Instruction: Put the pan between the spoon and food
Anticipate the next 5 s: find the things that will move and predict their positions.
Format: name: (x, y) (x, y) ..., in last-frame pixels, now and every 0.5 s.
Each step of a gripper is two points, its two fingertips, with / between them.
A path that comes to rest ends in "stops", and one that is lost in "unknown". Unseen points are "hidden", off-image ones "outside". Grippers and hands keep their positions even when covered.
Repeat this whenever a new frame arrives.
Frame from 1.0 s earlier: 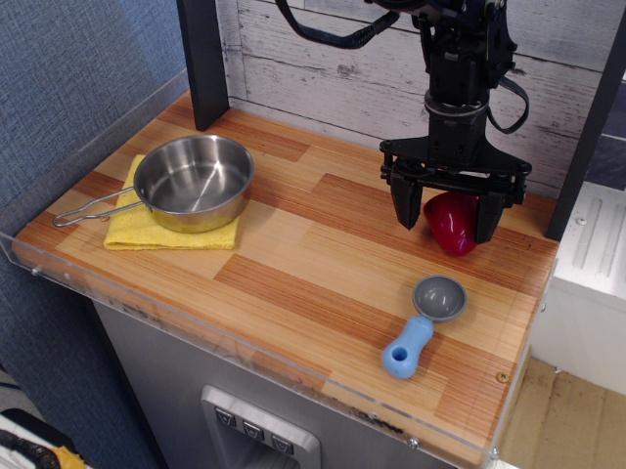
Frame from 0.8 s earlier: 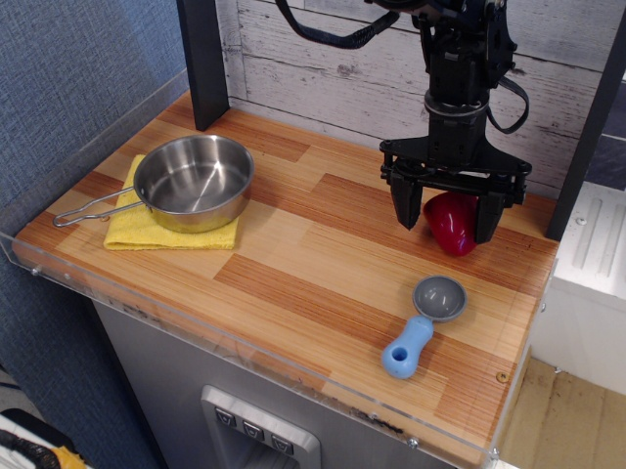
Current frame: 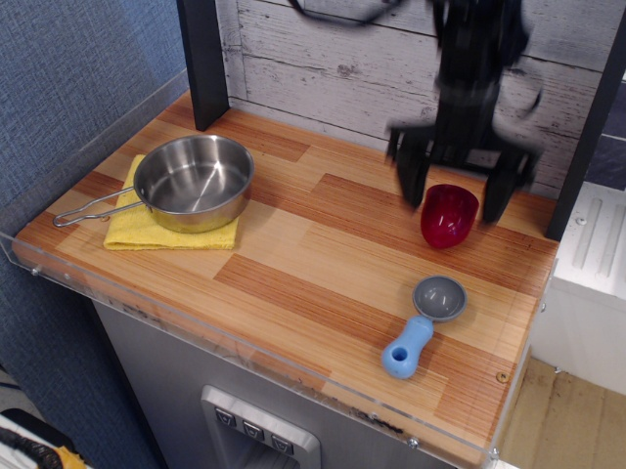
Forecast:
small steel pan: (190, 185) (190, 185) (190, 185) (190, 185) (190, 185) (190, 185) (190, 186) (190, 189) (191, 178) (316, 210) (405, 254)
dark red toy food: (449, 215) (448, 215) (447, 215) (450, 215) (450, 215) (450, 215) (448, 215) (450, 215) (448, 215) (448, 215) (513, 203)
black robot gripper: (413, 206)/(489, 223) (403, 171)/(485, 188) (317, 190)/(382, 213) (273, 200)/(331, 224) (224, 201)/(282, 226) (206, 209)/(262, 230) (203, 212)/(258, 232) (222, 205)/(248, 216) (239, 187)/(249, 192) (366, 227)/(376, 233) (456, 285)/(468, 291)

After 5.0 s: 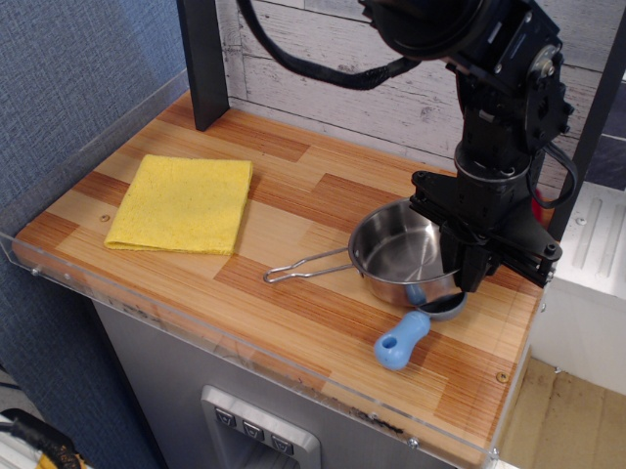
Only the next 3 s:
small steel pan: (405, 254) (377, 250) (349, 246) (371, 252) (382, 259) (388, 260) (388, 260)
gray spoon with blue handle: (422, 321) (423, 330) (424, 338) (420, 335) (425, 342) stops
black robot gripper: (456, 285)/(468, 291) (427, 282)/(440, 288) (398, 279)/(411, 285) (421, 290)/(436, 298) (430, 298)/(448, 309) (400, 251)/(460, 276) (340, 177)/(425, 202)

